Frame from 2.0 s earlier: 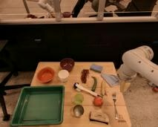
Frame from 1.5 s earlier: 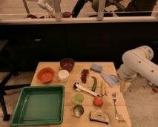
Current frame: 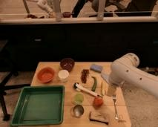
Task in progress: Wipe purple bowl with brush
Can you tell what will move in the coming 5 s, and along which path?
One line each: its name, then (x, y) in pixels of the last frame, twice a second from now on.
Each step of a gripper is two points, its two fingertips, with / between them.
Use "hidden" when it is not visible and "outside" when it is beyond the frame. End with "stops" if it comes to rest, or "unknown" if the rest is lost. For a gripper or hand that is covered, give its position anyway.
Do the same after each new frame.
robot's right gripper: (109, 95)/(111, 78) (102, 96)/(103, 79) (96, 93)/(99, 77) (93, 92)/(98, 77) (93, 93)/(100, 79) (92, 96)/(99, 82) (91, 98)/(97, 84) (90, 100)/(97, 87) (90, 101)/(97, 88) (88, 103)/(95, 90) (89, 102)/(95, 91)

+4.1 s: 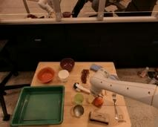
white dish brush: (86, 90) (86, 90) (86, 90) (87, 90) (87, 92) (88, 91) (86, 86) (84, 81) (82, 75) (80, 71) (80, 71)
red and yellow apple: (98, 102) (98, 102) (98, 102) (98, 102) (94, 106) (92, 105) stops
robot's right gripper: (89, 102)/(96, 89) (88, 103)/(95, 90) (90, 101)/(95, 92) (92, 96)/(93, 95) (93, 97)/(93, 96) (93, 96)/(93, 95) (90, 90)/(91, 89) (89, 85)/(90, 84) (86, 78)/(86, 77) (84, 74)/(84, 73) (83, 74)/(84, 73)

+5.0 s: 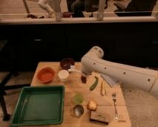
white dish brush: (80, 71) (79, 67) (77, 64) (73, 64) (73, 61) (74, 64) (74, 64) (72, 64) (72, 65) (77, 64) (75, 64)
robot's right gripper: (83, 74)/(84, 73) (84, 71)/(84, 70) (81, 67)/(81, 67) (77, 68)/(77, 67) (77, 64)/(77, 63) (79, 67)/(79, 66) (78, 67)/(79, 66) (76, 66)/(76, 65) (76, 67)/(76, 66) (83, 66)/(83, 65) (77, 67)/(78, 66)

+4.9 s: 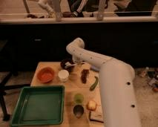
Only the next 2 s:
purple bowl: (68, 65) (66, 65) (64, 65) stops
robot's right gripper: (79, 66)/(79, 66) (73, 67)/(73, 67) (80, 68)/(81, 67) (85, 66)/(86, 66) (77, 65)/(77, 64)

